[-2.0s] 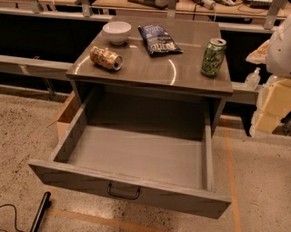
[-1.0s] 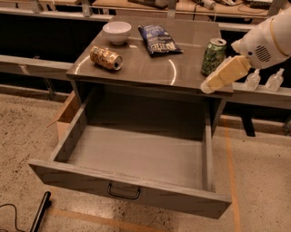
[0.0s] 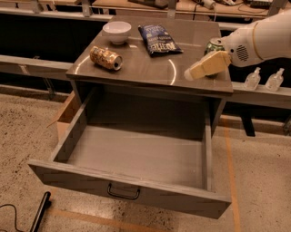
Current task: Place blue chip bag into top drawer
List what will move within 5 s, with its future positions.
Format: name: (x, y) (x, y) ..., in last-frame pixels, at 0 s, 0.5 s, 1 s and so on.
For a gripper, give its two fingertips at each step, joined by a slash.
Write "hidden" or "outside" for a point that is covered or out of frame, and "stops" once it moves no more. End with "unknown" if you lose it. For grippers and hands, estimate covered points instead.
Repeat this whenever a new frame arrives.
blue chip bag: (159, 40) (159, 40) (159, 40) (159, 40) (159, 40) (159, 40) (159, 40) (159, 40) (156, 39) (154, 38) (155, 35)
robot gripper with yellow fingers: (188, 75)/(218, 42) (176, 73)/(209, 47) (164, 72)/(199, 52) (159, 63)/(191, 47) (153, 55)/(182, 42) (149, 48)/(175, 37) (145, 43)/(170, 34) (142, 44)/(167, 33) (142, 44)/(163, 35) (145, 43)/(156, 37) (151, 40)/(156, 36)

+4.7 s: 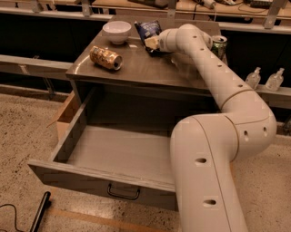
blue chip bag: (153, 38) (155, 34) (158, 32) (152, 49) (149, 58) (147, 62) (144, 68) (135, 86) (127, 106) (122, 122) (119, 137)
robot gripper with yellow fingers: (146, 43)/(153, 39) (153, 39)/(157, 35) (157, 37)/(160, 34) (153, 53)/(156, 50) (151, 61)/(154, 58) (150, 66)/(153, 62) (146, 73)/(150, 69) (139, 90)/(142, 86) (132, 110)/(135, 105) (127, 127)/(131, 122) (123, 141)/(127, 136)

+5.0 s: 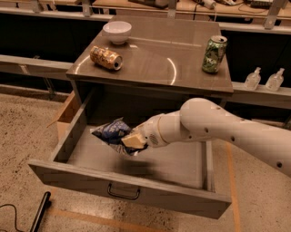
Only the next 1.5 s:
blue chip bag: (119, 137) (122, 145) (126, 153) (128, 158)
robot gripper with yellow fingers: (123, 141)/(127, 136) (121, 147)/(132, 132) (118, 153)/(137, 127) (116, 157)/(140, 125)

